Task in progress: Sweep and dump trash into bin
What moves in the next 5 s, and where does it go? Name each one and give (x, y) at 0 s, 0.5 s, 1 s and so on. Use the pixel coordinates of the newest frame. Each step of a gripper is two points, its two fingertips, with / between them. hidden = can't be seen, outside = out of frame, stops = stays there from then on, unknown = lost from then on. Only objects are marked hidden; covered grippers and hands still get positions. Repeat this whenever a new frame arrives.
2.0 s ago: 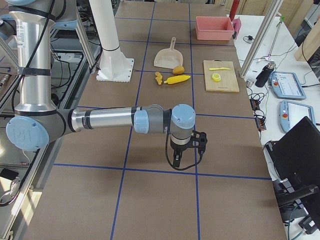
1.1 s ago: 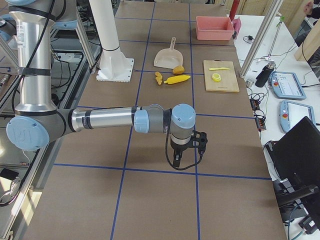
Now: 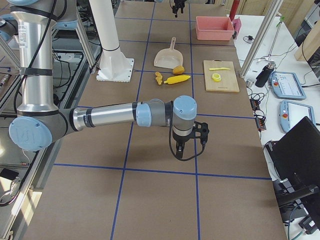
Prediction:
beige hand brush with black bristles: hidden hidden (164, 121) (164, 121) (164, 121) (164, 121) (164, 118) (164, 115) (171, 102) (178, 90) (180, 85)
robot's left gripper: (181, 15)/(176, 19) (176, 25)/(168, 28) (170, 34)/(160, 35) (169, 38)/(160, 38) (174, 40)/(164, 40) (177, 41)/(167, 42) (176, 42)/(166, 42) stops
robot's right gripper: (181, 137)/(179, 154) (172, 116)/(169, 131) (160, 104)/(158, 116) (152, 107)/(151, 118) (148, 114)/(148, 124) (148, 115)/(148, 125) (149, 119)/(149, 124) (149, 115)/(149, 118) (156, 99)/(156, 102) (162, 91)/(163, 93) (167, 86)/(167, 88)

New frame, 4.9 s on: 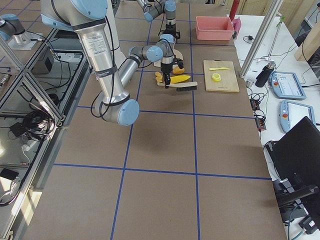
beige hand brush with black bristles: (181, 86) (176, 79) (172, 72) (168, 66) (168, 61) (170, 61) (168, 65) (162, 73) (156, 81) (159, 78) (164, 73)
yellow corn cob: (178, 79) (176, 75) (175, 71) (174, 68) (174, 66) (171, 72) (170, 75) (170, 75) (170, 75) (171, 73) (173, 71)
brown potato: (178, 70) (177, 67) (176, 63) (176, 61) stops
robot's right gripper: (166, 87)/(166, 89) (164, 83)/(165, 85) (157, 74)/(157, 76) (154, 66)/(155, 68) (154, 60)/(155, 62) (156, 54)/(157, 57) (156, 68)/(156, 70) (150, 79)/(150, 80) (142, 79)/(142, 81) (143, 75)/(142, 77) (151, 73)/(150, 75)

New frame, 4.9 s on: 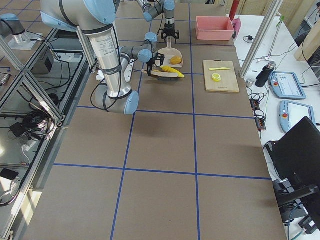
beige hand brush with black bristles: (163, 74) (168, 69) (169, 65) (169, 61) (169, 56) (168, 54) (167, 52) (164, 54) (162, 57) (162, 61) (164, 66)
yellow corn cob: (173, 71) (175, 67) (176, 63) (175, 60) (175, 56) (174, 58) (172, 60) stops
tan ginger root: (157, 73) (158, 69) (158, 66) (159, 62) stops
brown potato: (176, 61) (176, 60) (176, 58) (175, 56) (174, 53) stops
robot's right gripper: (149, 74)/(149, 76) (154, 68)/(154, 70) (156, 63)/(155, 66) (155, 58)/(154, 60) (154, 52)/(153, 54) (154, 48)/(153, 50) (152, 43)/(151, 46) (151, 47)/(150, 50) (148, 51)/(147, 53) (148, 59)/(147, 62) (150, 65)/(150, 67)

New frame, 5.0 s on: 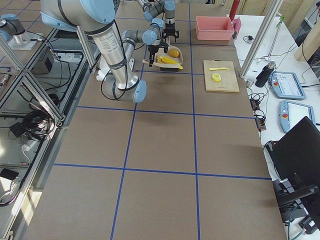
beige hand brush with black bristles: (164, 66) (163, 64) (163, 63) (162, 61) (162, 56) (161, 51) (168, 56) (176, 62) (180, 71) (177, 89) (173, 109)
beige dustpan: (169, 54) (169, 54) (169, 54) (169, 54) (169, 54) (170, 54) (171, 53) (172, 53) (172, 54) (179, 46) (187, 37)
yellow corn cob: (171, 62) (172, 60) (172, 59) (173, 58) (174, 58) (175, 58) (175, 57) (175, 56) (178, 58) (185, 49) (192, 39)
tan ginger root: (159, 60) (160, 59) (160, 58) (160, 57) (162, 57) (164, 58) (165, 58) (165, 57) (168, 58) (175, 51) (182, 42)
brown potato: (174, 53) (174, 53) (174, 53) (174, 53) (175, 53) (175, 53) (176, 53) (177, 53) (177, 53) (183, 45) (190, 35)
robot's left gripper: (174, 43)/(166, 43) (173, 43)/(167, 43) (171, 43)/(168, 43) (170, 43)/(168, 43) (170, 43)/(168, 43) (169, 43)/(168, 43) (169, 42)/(169, 42) (170, 41)/(170, 41) (170, 42)/(170, 42) (174, 38)/(173, 38) (182, 28)/(181, 28)
robot's right gripper: (150, 65)/(150, 67) (151, 66)/(151, 68) (151, 66)/(151, 68) (149, 60)/(149, 62) (147, 56)/(147, 58) (147, 50)/(147, 52) (150, 50)/(149, 52) (159, 61)/(159, 64) (163, 73)/(163, 75) (161, 89)/(162, 92) (155, 110)/(155, 113)

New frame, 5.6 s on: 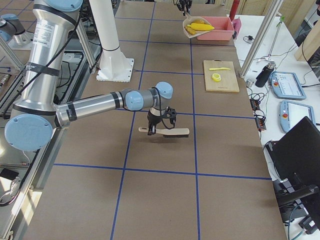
beige hand brush with black bristles: (167, 133) (167, 140) (166, 147) (166, 150) stops
beige dustpan: (196, 26) (201, 18) (206, 10) (210, 7) (211, 8) (211, 10) (193, 30) (179, 47) (176, 50) (174, 54) (173, 55)
yellow corn cob: (201, 27) (205, 18) (210, 9) hidden hidden hidden hidden hidden hidden hidden hidden
tan ginger root: (190, 31) (196, 23) (202, 14) hidden hidden hidden hidden hidden hidden hidden hidden
brown potato: (198, 23) (203, 14) (207, 6) (212, 8) (218, 18) (224, 27) stops
robot's left gripper: (186, 14)/(186, 14) (191, 1)/(191, 2) outside outside outside outside (198, 10)/(198, 11) (178, 36)/(178, 36) (174, 39)/(174, 39) (177, 40)/(177, 40) (180, 41)/(173, 40)
robot's right gripper: (149, 133)/(149, 137) (148, 144)/(148, 148) (148, 149)/(148, 153) (150, 150)/(150, 154) (151, 150)/(151, 155) (151, 145)/(152, 157) (158, 140)/(159, 154) (173, 140)/(172, 155) (185, 146)/(183, 163) (185, 151)/(182, 168) (191, 149)/(187, 166)

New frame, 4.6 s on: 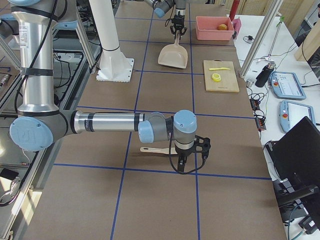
robot's left gripper: (178, 41)/(177, 40) (181, 40)/(172, 39) (192, 26)/(182, 27) (196, 2)/(189, 7) outside/(187, 3) outside outside outside outside outside outside
robot's right gripper: (185, 152)/(182, 169) (193, 148)/(188, 164) (191, 147)/(189, 164) (190, 147)/(190, 164) stops

